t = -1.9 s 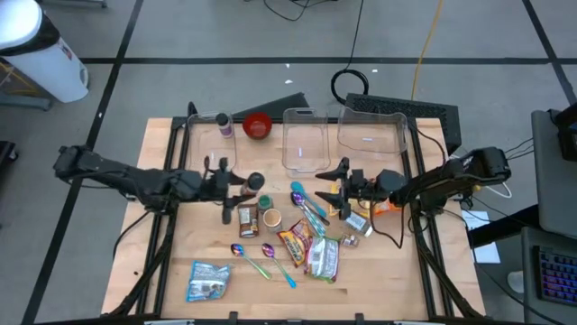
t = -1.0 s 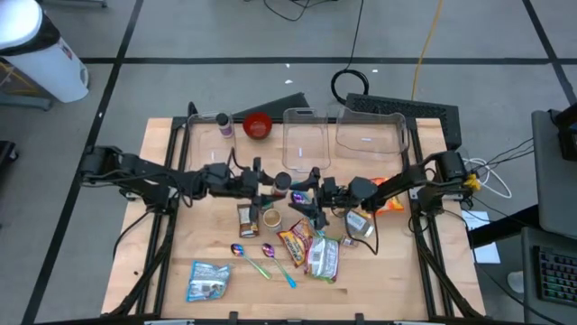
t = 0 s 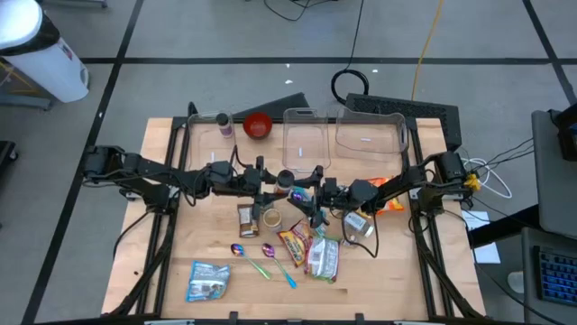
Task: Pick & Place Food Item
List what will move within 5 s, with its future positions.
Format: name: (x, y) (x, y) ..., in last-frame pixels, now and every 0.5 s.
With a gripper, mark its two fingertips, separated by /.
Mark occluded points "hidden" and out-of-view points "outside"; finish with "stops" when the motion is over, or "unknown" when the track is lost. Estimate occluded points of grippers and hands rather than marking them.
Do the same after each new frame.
robot's left gripper: (289, 188)/(288, 199) (289, 190)/(288, 201) (289, 190)/(287, 201) (288, 189)/(288, 200) (288, 186)/(288, 198) (289, 181)/(288, 200) (288, 179)/(286, 199) (285, 173)/(282, 194) (291, 173)/(288, 192) (288, 175)/(286, 189) (287, 175)/(285, 188)
robot's right gripper: (287, 194)/(289, 179) (282, 188)/(285, 172) (279, 188)/(281, 172) (278, 188)/(280, 174) (278, 187)/(280, 176) (278, 187)/(280, 176) (277, 188)/(279, 178) (277, 191)/(278, 181) stops

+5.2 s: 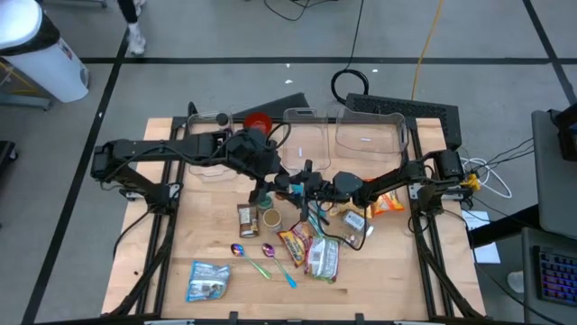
black-lidded brown spice jar: (281, 187) (271, 175) (255, 161) (220, 141) (214, 140) (208, 133) (207, 131) stops
robot's left gripper: (287, 174)/(284, 188) (285, 174)/(282, 187) (259, 145)/(260, 159) (219, 129)/(224, 142) (213, 128)/(221, 137) (199, 117)/(210, 122) stops
robot's right gripper: (277, 193)/(278, 182) (277, 193)/(279, 177) (283, 190)/(285, 172) (291, 184)/(296, 168) (295, 191)/(298, 175) stops

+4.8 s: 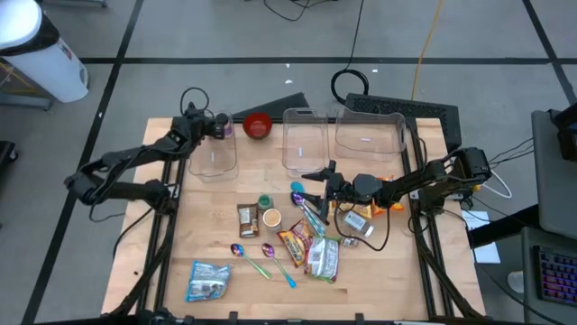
robot's left gripper: (201, 120)/(212, 121) (202, 119)/(212, 120) (202, 118)/(213, 119) (201, 117)/(214, 119) (200, 117)/(214, 119) (202, 113)/(215, 116) (230, 139)/(235, 148) (241, 161)/(240, 176) (242, 193)/(241, 204) (231, 209)/(235, 217) (228, 234)/(229, 245)
robot's right gripper: (298, 192)/(301, 177) (298, 192)/(301, 177) (298, 192)/(301, 177) (298, 192)/(301, 177) (298, 192)/(301, 177) (298, 192)/(301, 177) (298, 193)/(301, 177) (298, 191)/(301, 175) (299, 174)/(304, 159) (299, 176)/(304, 162) (298, 185)/(301, 170)

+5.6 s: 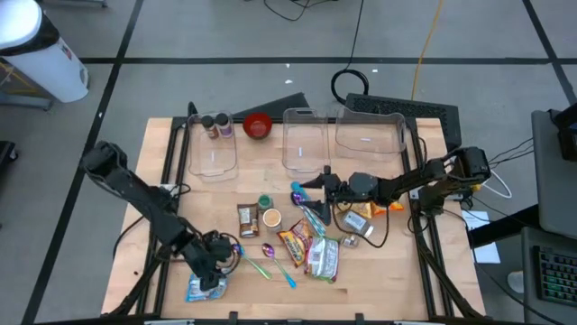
light blue snack pouch: (208, 281) (208, 281) (208, 281) (210, 279) (222, 269) (233, 259) (250, 221) (269, 191) (280, 181) stops
robot's left gripper: (225, 261)/(226, 277) (228, 258)/(229, 273) (226, 259)/(228, 274) (226, 264)/(227, 271) (229, 266)/(229, 266) (234, 251)/(234, 251) (253, 211)/(253, 211) (272, 179)/(272, 180) (281, 173)/(281, 173) stops
robot's right gripper: (298, 202)/(299, 187) (300, 211)/(301, 196) (301, 216)/(302, 200) (302, 218)/(303, 203) (302, 218)/(303, 202) (300, 212)/(301, 194) (282, 213)/(285, 193) (279, 196)/(287, 178) (279, 185)/(290, 169) (283, 180)/(288, 172) (285, 176)/(285, 176)

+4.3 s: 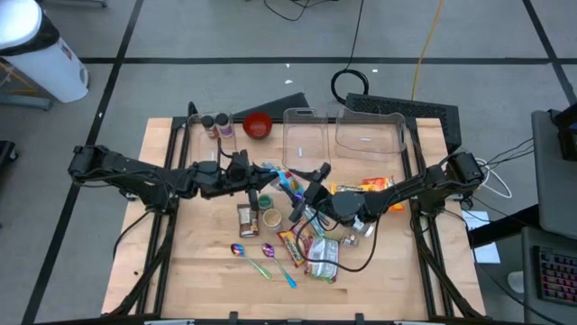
light blue snack pouch: (280, 179) (283, 182) (285, 182) (302, 166) (331, 149) (361, 132) (385, 120) (392, 119) (392, 123) (392, 126) (393, 133)
robot's left gripper: (281, 172)/(281, 172) (281, 172)/(281, 172) (281, 172)/(281, 174) (270, 157)/(273, 173) (251, 145)/(259, 160) (256, 157)/(261, 171) (257, 169)/(260, 183) (258, 171)/(259, 185) (258, 169)/(259, 183) (258, 166)/(259, 179) (258, 165)/(260, 178)
robot's right gripper: (281, 182)/(290, 170) (285, 176)/(286, 175) (286, 175)/(286, 175) (305, 160)/(305, 160) (342, 131)/(342, 131) (371, 121)/(371, 121) (394, 115)/(394, 115) (394, 112)/(394, 112) (397, 122)/(397, 122) (400, 119)/(400, 119) (400, 126)/(400, 126)

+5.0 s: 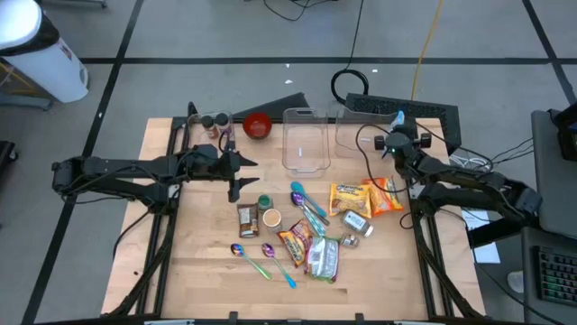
robot's left gripper: (258, 165)/(260, 178) (258, 164)/(260, 178) (258, 164)/(260, 178) (258, 164)/(260, 178) (258, 164)/(260, 178) (254, 154)/(258, 167) (256, 167)/(256, 181) (258, 194)/(254, 208) (268, 200)/(265, 213) (266, 190)/(264, 203) (265, 192)/(263, 206)
robot's right gripper: (400, 126)/(400, 126) (400, 127)/(400, 127) (399, 128)/(400, 128) (398, 126)/(401, 126) (399, 122)/(403, 122) (377, 116)/(380, 115) (336, 155)/(337, 152) (318, 191)/(319, 180) (314, 217)/(314, 204) stops

